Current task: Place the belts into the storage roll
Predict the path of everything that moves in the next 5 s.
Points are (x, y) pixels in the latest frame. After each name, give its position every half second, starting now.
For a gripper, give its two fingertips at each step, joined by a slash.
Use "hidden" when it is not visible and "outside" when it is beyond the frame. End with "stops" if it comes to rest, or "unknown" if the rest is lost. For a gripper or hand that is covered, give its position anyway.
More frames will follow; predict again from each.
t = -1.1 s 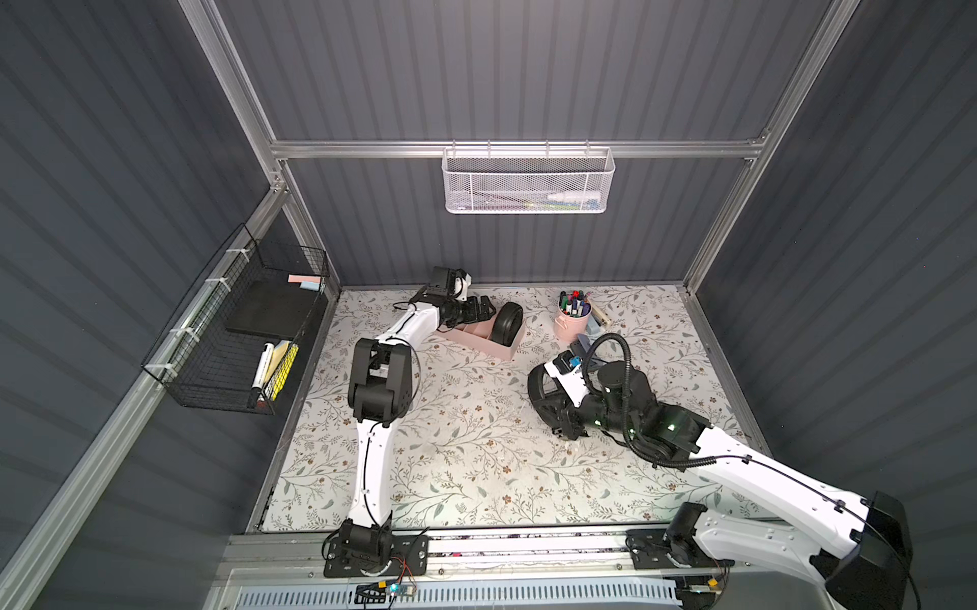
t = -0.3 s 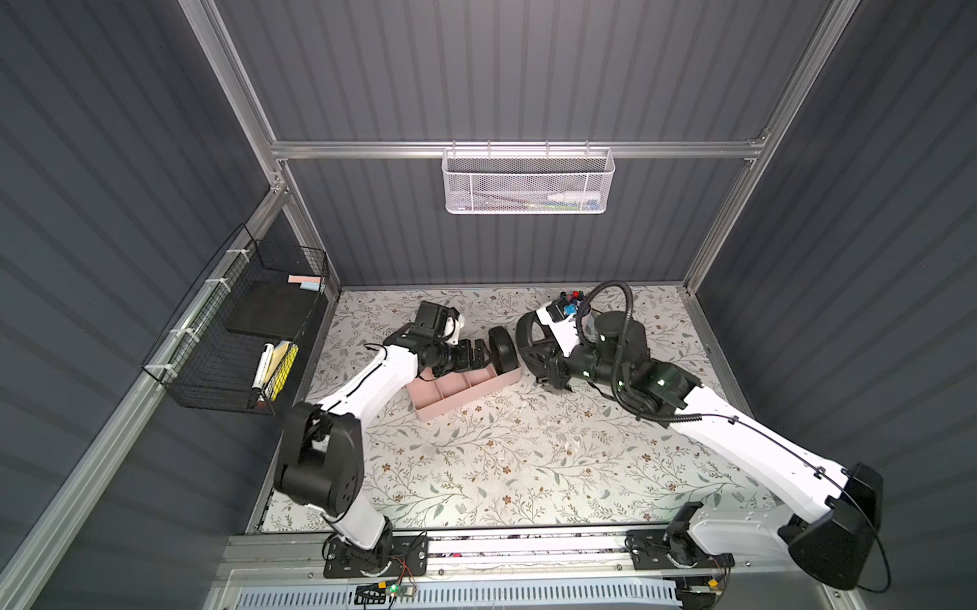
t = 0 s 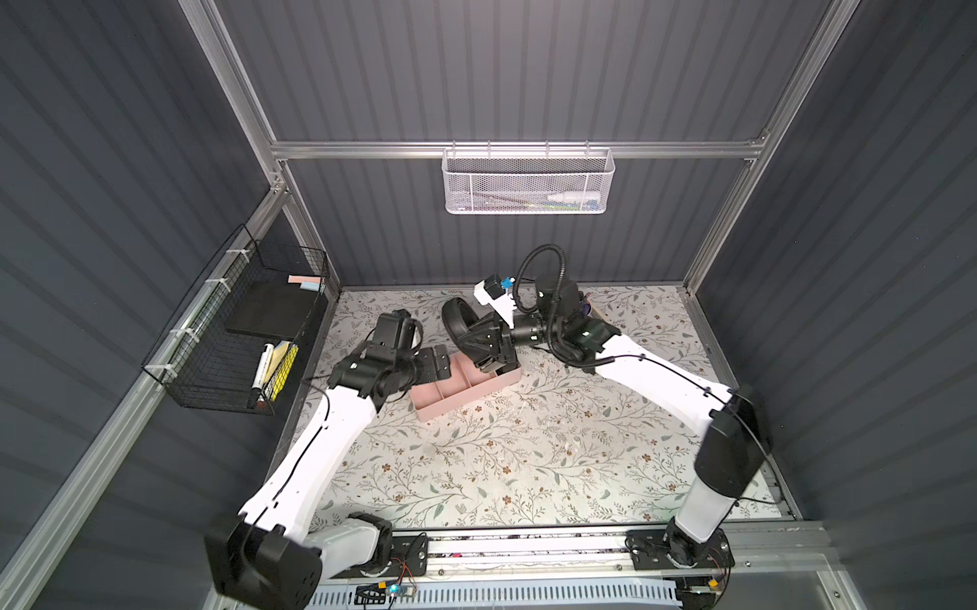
rolled black belt: (464, 328) (432, 341) (403, 354) (411, 363) (419, 372) (424, 379) stops
robot's left gripper: (410, 369)/(448, 359) (356, 418)/(400, 400) (356, 421)/(400, 405) (371, 416)/(412, 400) (392, 396)/(413, 370) (410, 375)/(420, 353) (418, 362)/(421, 355) (429, 361)/(430, 358) (433, 372)/(434, 369) (433, 372)/(434, 370) (434, 363)/(435, 361)
robot's right gripper: (460, 340)/(461, 337) (416, 367)/(415, 364) (400, 369)/(400, 366) (405, 384)/(405, 381) (416, 386)/(415, 383) (420, 389)/(420, 386) (421, 389)/(420, 386) (426, 391)/(426, 382) (439, 369)/(440, 353) (450, 377)/(451, 358) (445, 434)/(445, 434)

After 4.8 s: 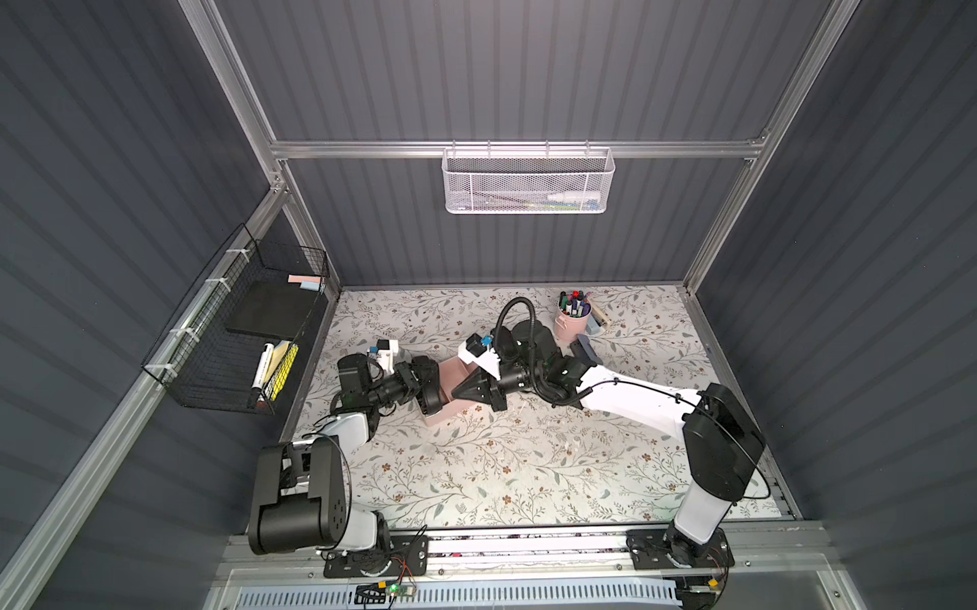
pink divided storage box: (469, 386) (470, 380) (470, 377) (469, 374) (469, 372) (469, 371) (469, 371) (469, 371) (470, 370) (474, 368) (481, 366)
rolled black belt: (427, 384) (426, 375) (426, 371) (426, 368) (426, 368) (426, 368) (426, 368) (426, 368) (427, 367) (434, 366) (441, 365)
robot's left gripper: (434, 369)/(435, 367) (434, 360)/(435, 358) (435, 354)/(435, 352) (434, 347)/(434, 345) (436, 356)/(437, 352) (423, 371)/(433, 349) (389, 377)/(417, 363) (359, 410)/(396, 395) (369, 419)/(406, 410) (384, 401)/(418, 397) (401, 389)/(433, 393)
robot's right gripper: (453, 396)/(453, 394) (440, 435)/(440, 435) (432, 400)/(432, 400) (436, 384)/(436, 384) (437, 386)/(441, 380) (448, 352)/(459, 337) (564, 330)/(590, 320) (629, 379)/(663, 380) (621, 383)/(652, 382) (614, 369)/(642, 364) (617, 367)/(649, 364)

